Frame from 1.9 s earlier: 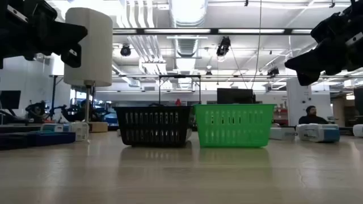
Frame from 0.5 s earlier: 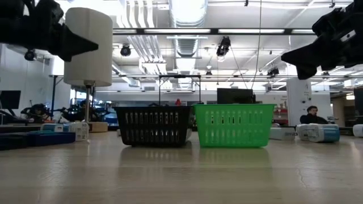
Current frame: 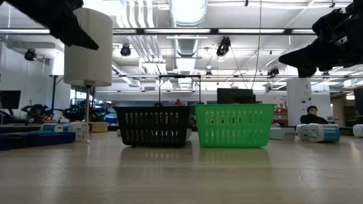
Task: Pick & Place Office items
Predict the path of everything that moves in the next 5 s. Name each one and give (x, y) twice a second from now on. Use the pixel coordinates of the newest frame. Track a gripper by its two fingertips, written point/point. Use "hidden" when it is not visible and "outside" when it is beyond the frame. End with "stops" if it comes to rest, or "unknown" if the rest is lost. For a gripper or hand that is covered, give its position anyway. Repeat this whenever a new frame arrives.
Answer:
grey rectangular eraser: (130, 133) (130, 133) (130, 133) (130, 133) (130, 133) (130, 133) (130, 133) (129, 132) (133, 113) (146, 69) (159, 42)
robot's left gripper: (100, 50)/(99, 49) (93, 69)/(91, 69) (101, 92)/(94, 95) (131, 96)/(126, 97) (137, 114)/(130, 115) (141, 123)/(135, 124) (137, 134)/(131, 136) (135, 136)/(131, 138) (138, 117)/(134, 119) (155, 69)/(152, 69) (171, 26)/(169, 21)
robot's right gripper: (280, 60)/(279, 61) (280, 60)/(279, 61) (280, 60)/(279, 61) (281, 68)/(280, 69) (281, 69)/(280, 70) (281, 71)/(280, 72) (281, 77)/(280, 78) stops

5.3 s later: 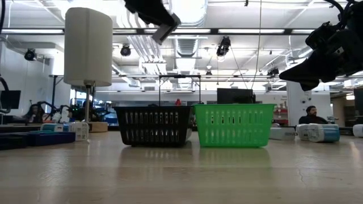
grey rectangular eraser: (166, 29) (165, 57) (158, 80) (156, 94) (159, 98) (161, 102) stops
robot's left gripper: (175, 30)/(173, 26) (177, 52)/(176, 47) (160, 83)/(159, 78) (163, 96)/(163, 93) (165, 102)/(166, 99) (167, 100)/(167, 98) (164, 103)/(165, 100) stops

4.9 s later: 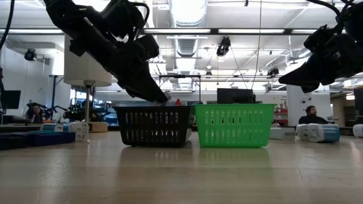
grey rectangular eraser: (160, 104) (165, 96) (171, 86) (179, 74) (186, 62) (175, 85) (165, 109) (165, 122) hidden hidden hidden
robot's left gripper: (164, 103)/(165, 100) (174, 92)/(174, 88) (175, 90)/(175, 85) (176, 87)/(176, 82) (192, 60)/(192, 54) (179, 82)/(178, 77) (171, 107)/(170, 104) (175, 124)/(174, 122) (174, 117)/(171, 112) (151, 80)/(147, 72) (147, 67)/(144, 60)
robot's right gripper: (280, 81)/(279, 82) (279, 81)/(279, 82) (279, 81)/(279, 82) (279, 81)/(279, 82) (279, 81)/(279, 82) (280, 81)/(279, 82) (280, 81)/(279, 82) (280, 81)/(279, 82) (280, 82)/(279, 83) (292, 86)/(291, 88) (286, 63)/(285, 65)

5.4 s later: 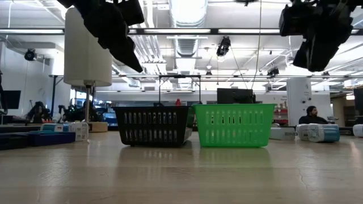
teal and white wall charger: (323, 133) (323, 133) (323, 133) (323, 133) (323, 133) (322, 133) (322, 133) (322, 133) (322, 133) (315, 132) (307, 132)
robot's left gripper: (142, 72)/(138, 66) (136, 76)/(130, 71) (133, 78)/(126, 74) (132, 78)/(123, 75) (130, 79)/(122, 76) (125, 82)/(116, 79) (119, 85)/(109, 82) (117, 86)/(107, 83) stops
robot's right gripper: (315, 69)/(313, 72) (331, 81)/(329, 85) (329, 84)/(320, 94) (341, 114)/(329, 119) (343, 120)/(332, 123) (327, 117)/(314, 119) (327, 121)/(313, 122) (333, 130)/(319, 129) (332, 138)/(318, 136) (333, 143)/(321, 141) (324, 142)/(319, 141)

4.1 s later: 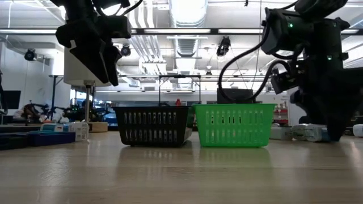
teal and white wall charger: (322, 133) (314, 132) (306, 132) (286, 112) (253, 53) (232, 46) (231, 77) (233, 98) (234, 116) (233, 131) (233, 135)
robot's left gripper: (117, 86)/(107, 83) (116, 86)/(106, 84) (115, 87)/(105, 84) (114, 87)/(106, 84) (114, 87)/(107, 83) (109, 96)/(102, 93) (109, 96)/(101, 94) (108, 96)/(100, 94) (108, 96)/(100, 94) (108, 96)/(101, 94) (98, 99)/(85, 99)
robot's right gripper: (336, 141)/(321, 139) (331, 143)/(321, 141) (321, 142)/(317, 140) (289, 123)/(287, 122) (244, 56)/(244, 59) (230, 52)/(229, 57) (236, 91)/(236, 97) (241, 106)/(242, 110) (234, 112)/(234, 115) (233, 111)/(233, 117) (228, 91)/(227, 95)

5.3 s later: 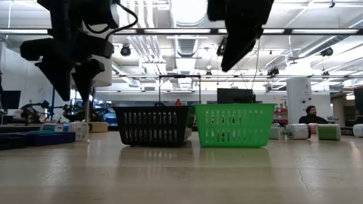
teal and white wall charger: (52, 131) (52, 131) (52, 131) (52, 131) (52, 131) (58, 127) (78, 105) (103, 61) (106, 33) (122, 27) (137, 20)
robot's left gripper: (85, 101)/(67, 102) (61, 103)/(42, 104) (53, 114)/(31, 117) (66, 112)/(49, 119) (62, 128)/(39, 136) (59, 132)/(50, 136) (82, 108)/(76, 111) (110, 62)/(105, 58) (108, 44)/(100, 34) (134, 25)/(127, 13) (143, 30)/(136, 18)
robot's right gripper: (224, 66)/(225, 69) (226, 53)/(230, 54) (229, 60)/(234, 59) (228, 59)/(233, 58) (228, 59)/(233, 58) (228, 59)/(233, 58) (228, 59)/(232, 57) (211, 53)/(213, 50) (192, 26)/(190, 19) (178, 16)/(176, 9) (157, 5)/outside

